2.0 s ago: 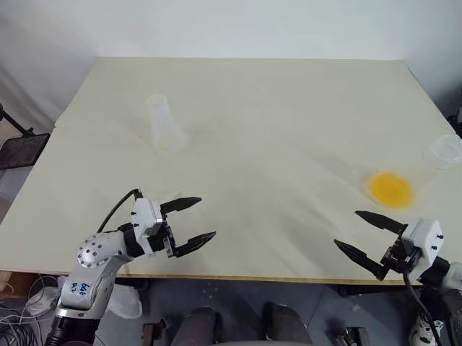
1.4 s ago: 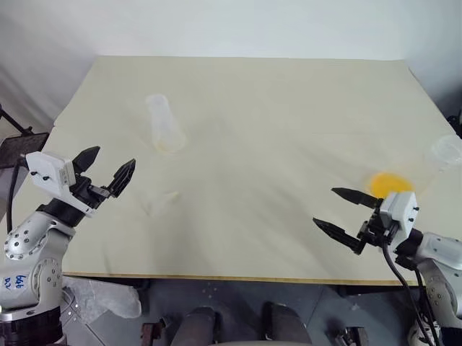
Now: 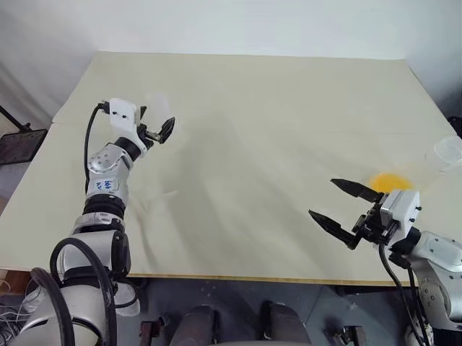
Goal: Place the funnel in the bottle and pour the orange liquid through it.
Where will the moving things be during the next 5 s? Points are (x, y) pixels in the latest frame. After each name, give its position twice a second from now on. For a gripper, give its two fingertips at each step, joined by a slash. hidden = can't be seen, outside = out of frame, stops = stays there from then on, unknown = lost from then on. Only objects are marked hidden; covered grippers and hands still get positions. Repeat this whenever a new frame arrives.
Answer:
translucent conical flask: (165, 125) (165, 124) (190, 107) (271, 144) (280, 170) (273, 172) (264, 169) (262, 168) stops
left gripper: (147, 107)/(174, 118) (148, 103)/(173, 108) (178, 81)/(196, 93) (274, 116)/(281, 138) (292, 145)/(296, 167) (284, 149)/(289, 177) (274, 145)/(282, 174) (250, 139)/(259, 169) (226, 133)/(236, 164) (181, 149)/(196, 177) (139, 192)/(159, 215)
right gripper: (308, 210)/(330, 180) (308, 206)/(331, 176) (310, 205)/(333, 176) (330, 221)/(351, 189) (334, 231)/(359, 201) (336, 230)/(364, 200) (335, 224)/(364, 194) (331, 222)/(356, 191) (327, 220)/(348, 187) (320, 219)/(338, 186) (314, 220)/(329, 186)

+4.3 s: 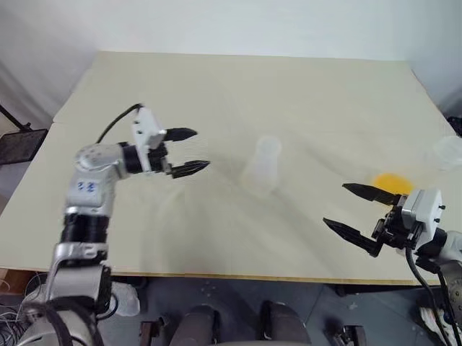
clear plastic funnel: (157, 200) (157, 200) (157, 200) (159, 200) (164, 200) (200, 168) (235, 137) (255, 126) (261, 129) (266, 133) (269, 136)
left gripper: (198, 133)/(211, 162) (156, 175)/(174, 200) (129, 204)/(151, 225) (160, 197)/(170, 207) (165, 198)/(167, 201) (198, 168)/(200, 172) (231, 138)/(233, 143) (252, 125)/(251, 135) (262, 124)/(254, 143) (271, 122)/(257, 152) (279, 115)/(261, 155)
right gripper: (323, 218)/(342, 185) (316, 219)/(333, 186) (311, 221)/(325, 188) (313, 224)/(328, 192) (315, 223)/(331, 191) (317, 220)/(336, 187) (318, 216)/(340, 184) (319, 213)/(344, 182) (320, 209)/(347, 178) (321, 205)/(350, 174) (328, 202)/(359, 170)

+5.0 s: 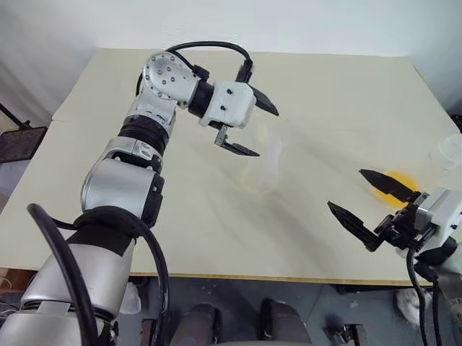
large clear plastic bottle: (414, 173) (414, 173) (414, 173) (414, 173) (417, 170) (421, 159) (394, 135) (360, 107) (332, 90) (318, 86) (320, 79)
left gripper: (279, 115)/(261, 155) (217, 123)/(219, 155) (211, 168)/(215, 197) (213, 173)/(219, 203) (214, 174)/(221, 205) (213, 171)/(220, 201) (216, 166)/(221, 196) (220, 160)/(223, 191) (223, 156)/(225, 187) stops
right gripper: (328, 202)/(359, 170) (362, 205)/(406, 192) (423, 181)/(461, 180) (424, 162)/(461, 163) (422, 145)/(458, 146) (419, 132)/(452, 131) (381, 110)/(402, 120) (336, 87)/(340, 109) (298, 77)/(293, 107) (276, 86)/(275, 115) (276, 86)/(277, 116)

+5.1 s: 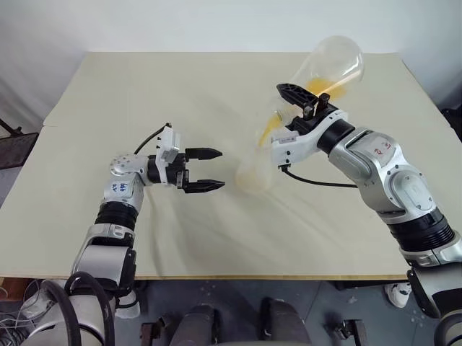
large clear plastic bottle: (321, 77) (320, 76) (321, 72) (319, 66) (315, 64) (314, 68) (316, 75) (318, 81) (350, 103) (372, 136) (372, 149)
left gripper: (222, 154)/(225, 183) (222, 154)/(225, 182) (222, 153)/(225, 182) (222, 152)/(225, 182) (221, 148)/(224, 177) (218, 139)/(223, 169) (217, 136)/(222, 165) (216, 133)/(222, 161) (218, 135)/(224, 165) (217, 137)/(222, 166) (216, 139)/(222, 167)
right gripper: (276, 86)/(278, 115) (274, 90)/(277, 119) (273, 89)/(278, 116) (270, 86)/(277, 114) (267, 87)/(274, 115) (267, 89)/(274, 117) (272, 88)/(276, 117) (277, 88)/(278, 117) (329, 88)/(355, 86) (372, 108)/(403, 106) (376, 121)/(411, 121)

